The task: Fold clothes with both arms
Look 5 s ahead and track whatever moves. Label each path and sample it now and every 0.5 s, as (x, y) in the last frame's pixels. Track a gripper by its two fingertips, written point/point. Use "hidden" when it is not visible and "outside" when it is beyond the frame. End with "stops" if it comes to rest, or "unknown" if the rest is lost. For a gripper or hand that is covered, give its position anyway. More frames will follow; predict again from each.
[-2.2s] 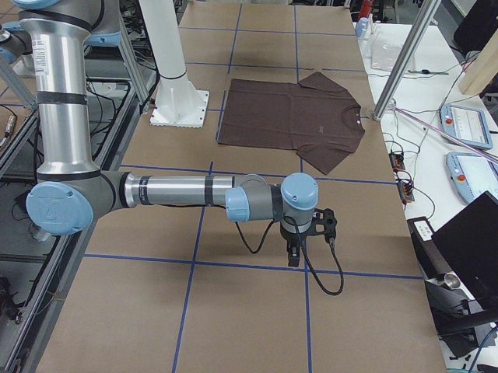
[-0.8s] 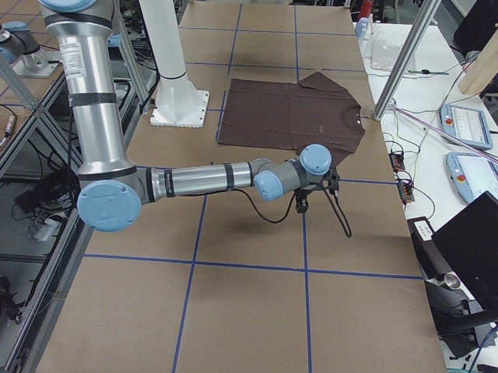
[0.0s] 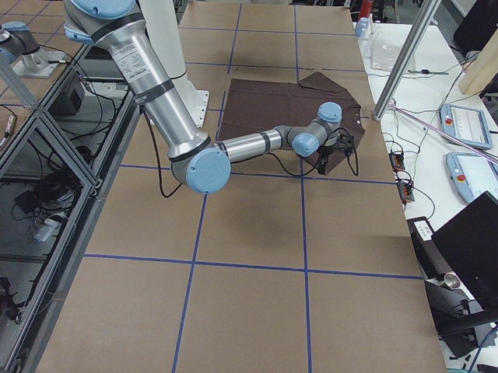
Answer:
robot's left gripper: outside outside outside outside outside outside outside outside outside (299, 20)/(296, 23) (314, 45)/(315, 52)
robot's right gripper: (324, 158)/(321, 174) (328, 165)/(324, 177) (326, 168)/(323, 178) (324, 172)/(323, 177) (324, 173)/(323, 176) (325, 165)/(325, 166) (325, 138)/(325, 138) (331, 133)/(331, 133) (332, 124)/(329, 131) (330, 119)/(324, 136) (329, 124)/(321, 142)

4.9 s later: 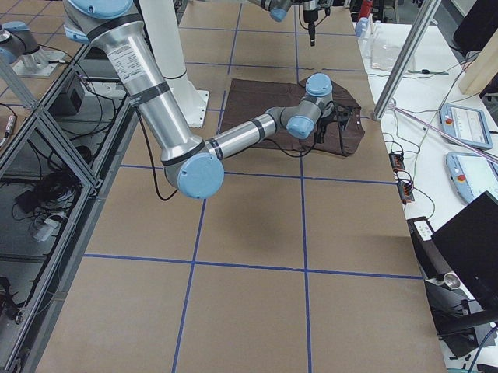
robot's left gripper: (311, 40)/(311, 46) (317, 62)/(319, 70) (318, 70)/(320, 77) (317, 72)/(319, 78) (317, 73)/(318, 78) (319, 75)/(319, 76) (318, 80)/(318, 81) (322, 87)/(322, 87) (324, 87)/(324, 87) (311, 89)/(314, 94) (289, 83)/(292, 87)
robot's right gripper: (329, 123)/(322, 141) (328, 127)/(320, 145) (327, 131)/(319, 150) (326, 134)/(318, 152) (326, 133)/(318, 151) (325, 134)/(317, 152) (324, 136)/(316, 154) (320, 140)/(313, 157) (319, 140)/(312, 157) (307, 130)/(301, 147) (267, 125)/(260, 141)

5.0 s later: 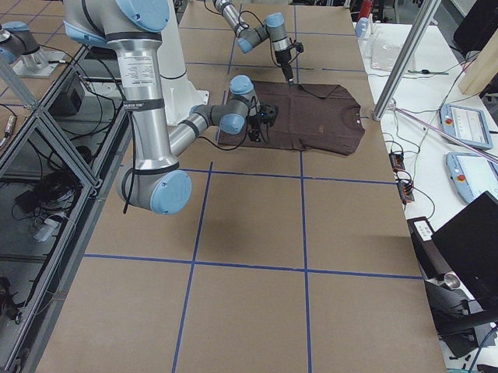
robot's left gripper: (288, 82)/(291, 87) (282, 78)/(284, 82) (282, 77)/(284, 81) (281, 77)/(284, 81) (281, 77)/(284, 81) (281, 77)/(285, 81) (274, 77)/(279, 81) (250, 75)/(255, 80) (240, 77)/(244, 82) (236, 76)/(240, 81) (233, 78)/(236, 82)
robot's right gripper: (264, 125)/(258, 141) (230, 125)/(221, 138) (219, 139)/(211, 147) (220, 140)/(213, 147) (221, 143)/(218, 147) (220, 141)/(220, 141) (221, 137)/(221, 137) stops

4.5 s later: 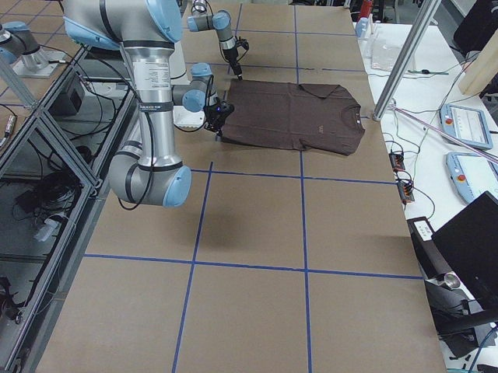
dark brown T-shirt: (292, 117) (292, 117) (291, 116) (283, 115) (278, 115) (281, 116) (284, 117) (289, 118) (295, 118) stops
robot's left gripper: (237, 76)/(241, 81) (233, 77)/(236, 82) (233, 79)/(235, 82) (230, 78)/(230, 78) (209, 74)/(209, 74) (219, 70)/(219, 70) (266, 71)/(266, 71) (296, 70)/(296, 70) (308, 78)/(309, 78) (311, 80)/(311, 80) (310, 78)/(312, 81)
robot's right gripper: (220, 136)/(220, 136) (219, 136)/(219, 136) (219, 137)/(219, 137) (217, 135)/(216, 135) (197, 129)/(197, 129) (215, 121)/(215, 121) (268, 124)/(267, 124) (302, 135)/(302, 135) (321, 144)/(321, 144) (325, 148)/(325, 148) (327, 142)/(325, 144)

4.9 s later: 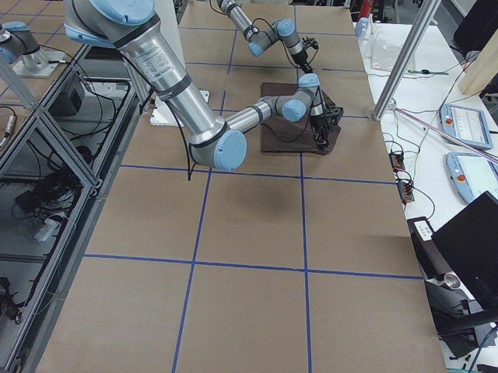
robot's right gripper: (326, 145)/(326, 146) (314, 132)/(311, 138) (282, 132)/(275, 142) (279, 139)/(271, 149) (277, 143)/(269, 153) (269, 145)/(261, 154) (265, 146)/(258, 154) (265, 147)/(259, 153) (266, 147)/(261, 153) (264, 150)/(264, 151) (261, 145)/(261, 145)

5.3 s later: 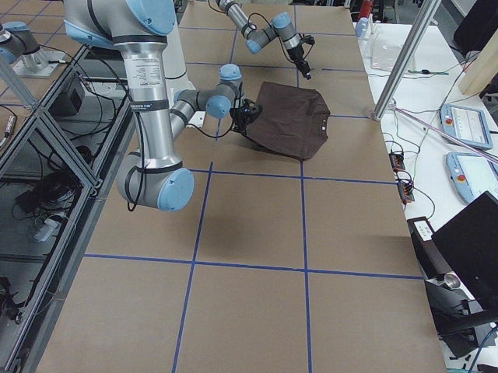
dark brown T-shirt: (289, 120) (253, 128) (238, 131) (238, 132) (237, 132) (237, 132) (237, 132) (241, 128) (245, 125) (251, 121) (279, 113)
robot's left gripper: (305, 78)/(309, 80) (296, 75)/(299, 76) (281, 76)/(286, 77) (254, 81)/(260, 83) (246, 86)/(251, 89) (239, 90)/(245, 94) (240, 91)/(245, 95) (244, 92)/(246, 94) (248, 91)/(248, 92) (275, 81)/(275, 81) (319, 82)/(319, 83)
robot's right gripper: (244, 135)/(244, 135) (197, 119)/(197, 119) (197, 113)/(193, 118) (239, 102)/(227, 115) (255, 100)/(244, 114) (262, 102)/(251, 116) (263, 104)/(252, 118) (264, 107)/(253, 120) (265, 110)/(254, 123) (267, 107)/(257, 121) (270, 97)/(260, 113)

